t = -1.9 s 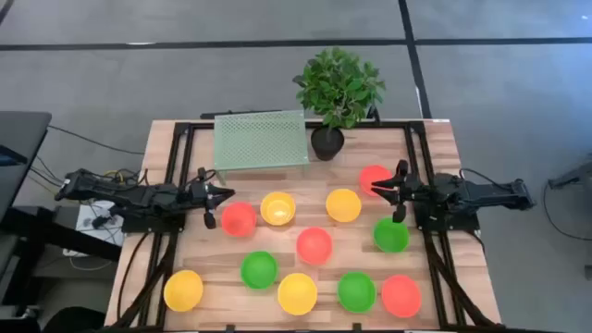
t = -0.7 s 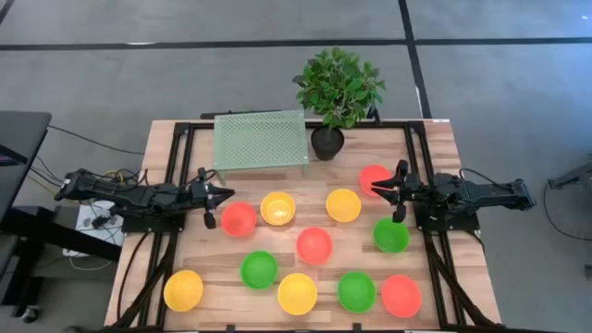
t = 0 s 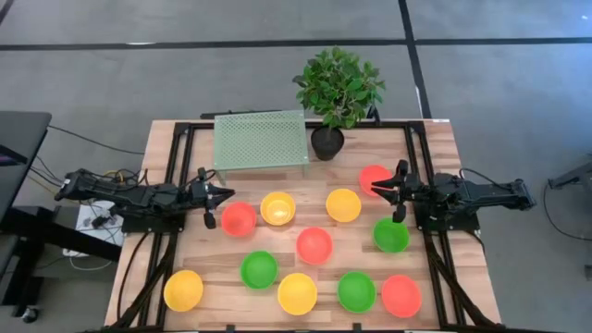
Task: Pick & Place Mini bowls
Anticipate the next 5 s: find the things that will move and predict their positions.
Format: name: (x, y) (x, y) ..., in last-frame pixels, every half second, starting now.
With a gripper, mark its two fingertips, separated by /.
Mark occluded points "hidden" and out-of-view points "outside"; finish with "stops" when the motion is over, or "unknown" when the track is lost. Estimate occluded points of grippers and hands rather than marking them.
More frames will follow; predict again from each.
red mini bowl: (239, 219) (239, 219) (239, 219) (239, 219) (239, 219) (239, 219) (239, 219) (239, 219) (239, 217) (256, 198) (257, 150)
robot's left gripper: (235, 192)/(235, 193) (235, 192)/(235, 193) (235, 192)/(235, 193) (234, 189)/(234, 190) (231, 184)/(231, 186) (240, 180)/(242, 189) (240, 222)/(241, 230) (234, 230)/(235, 238) (235, 233)/(235, 233) (259, 219)/(259, 219) (261, 165)/(261, 166)
robot's right gripper: (371, 188)/(371, 184) (371, 188)/(371, 184) (371, 188)/(371, 184) (371, 188)/(371, 184) (371, 187)/(371, 183) (371, 185)/(372, 181) (378, 171)/(379, 167) (373, 175)/(375, 165) stops

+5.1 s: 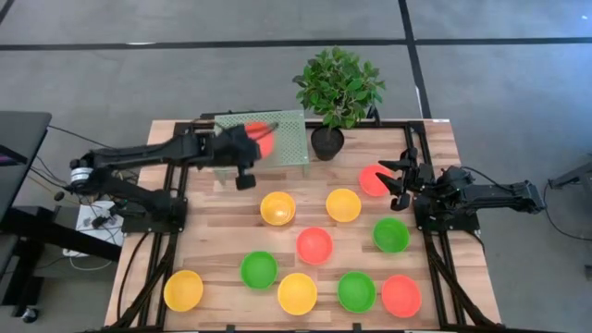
yellow mini bowl: (278, 208) (278, 208) (278, 208) (278, 208) (278, 208) (277, 207) (273, 205) (252, 183) (225, 149) (220, 139) (221, 139)
robot's left gripper: (259, 156)/(259, 156) (264, 153)/(264, 153) (265, 146)/(266, 151) (267, 161)/(269, 169) (269, 218)/(269, 226) (271, 218)/(271, 225) (272, 222)/(272, 222) (255, 201)/(255, 201) (227, 157)/(228, 157) (232, 153)/(232, 153) (235, 149)/(236, 151)
robot's right gripper: (375, 173)/(378, 162) (375, 172)/(378, 162) (375, 172)/(378, 162) (375, 172)/(378, 162) (375, 172)/(378, 162) (375, 172)/(378, 162) (363, 181)/(364, 170) (347, 184)/(348, 173) stops

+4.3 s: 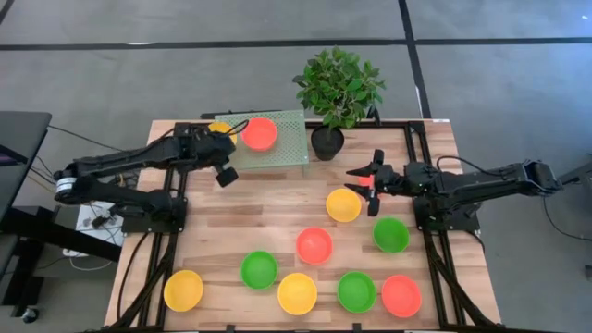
yellow mini bowl: (183, 290) (183, 290) (183, 290) (183, 290) (183, 290) (183, 290) (184, 290) (186, 286) (189, 282) (196, 268) (218, 215)
robot's left gripper: (229, 153)/(229, 153) (234, 150)/(235, 151) (234, 147)/(236, 151) (240, 195)/(241, 201) (212, 260)/(215, 264) (196, 280)/(202, 282) (199, 289)/(205, 290) (197, 291)/(203, 293) (196, 284)/(200, 286) (218, 283)/(218, 283) (230, 236)/(230, 236)
robot's right gripper: (344, 183)/(346, 172) (344, 183)/(346, 172) (344, 183)/(346, 172) (344, 183)/(346, 172) (344, 183)/(346, 172) (344, 183)/(346, 172) (344, 182)/(346, 172) (344, 182)/(346, 171) (345, 180)/(346, 169) (328, 184)/(330, 174) (312, 184)/(314, 173)

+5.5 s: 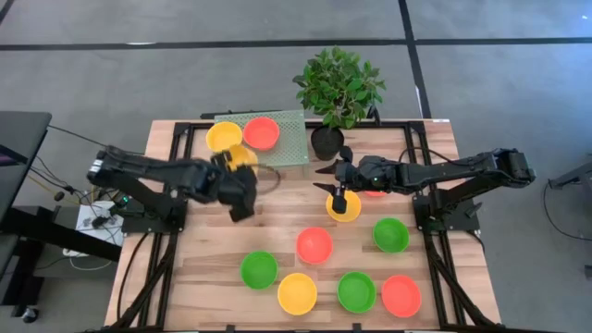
yellow mini bowl: (240, 163) (228, 135) (224, 130) (224, 132) stops
robot's left gripper: (245, 180)/(245, 180) (236, 154)/(236, 154) (230, 141)/(230, 141) (229, 147)/(229, 147) (229, 148)/(229, 148) (223, 151)/(223, 151) (224, 147)/(226, 151) (227, 143)/(229, 152) (233, 146)/(238, 157) (255, 180)/(258, 190) (263, 204)/(266, 214)
robot's right gripper: (313, 182)/(315, 171) (314, 185)/(315, 174) (314, 186)/(316, 175) (315, 186)/(316, 175) (315, 186)/(316, 175) (315, 186)/(316, 175) (315, 186)/(316, 175) (315, 186)/(316, 175) (315, 187)/(317, 176) (316, 191)/(318, 180) (316, 199)/(317, 188)

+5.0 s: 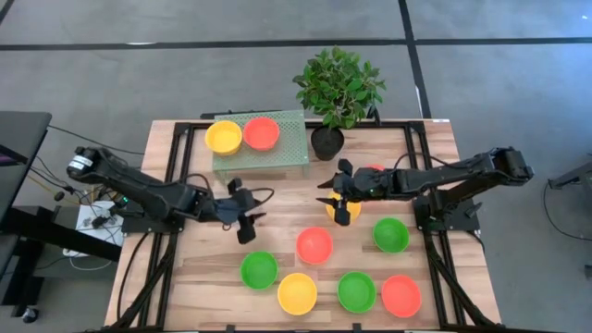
red mini bowl: (314, 246) (314, 246) (314, 246) (322, 242) (306, 210) (289, 179) (272, 150) (259, 128) stops
robot's left gripper: (263, 204)/(266, 214) (267, 208)/(269, 218) (267, 208)/(269, 218) (267, 208)/(269, 218) (266, 211)/(268, 221) (255, 194)/(258, 204) stops
robot's right gripper: (316, 199)/(317, 188) (310, 223)/(310, 213) (323, 268)/(320, 259) (324, 263)/(322, 258) (312, 236)/(312, 235) (284, 193)/(284, 192) (264, 151)/(264, 151) (259, 143)/(259, 143) (261, 144)/(260, 138) (270, 152)/(270, 144) (322, 197)/(322, 191)

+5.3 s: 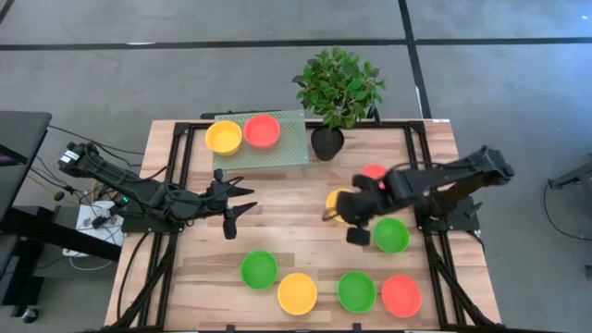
green mini bowl: (391, 235) (391, 235) (391, 233) (391, 231) (391, 229) (360, 198) (328, 166) (302, 138) (298, 128) (297, 130) (298, 133)
robot's right gripper: (346, 218)/(347, 214) (379, 240)/(382, 237) (376, 242)/(379, 240) (376, 241)/(379, 239) (376, 240)/(377, 240) (345, 238)/(345, 238) (306, 189)/(306, 189) (305, 157)/(305, 157) (301, 145)/(301, 144) (298, 145)/(298, 142) (295, 156)/(293, 149)

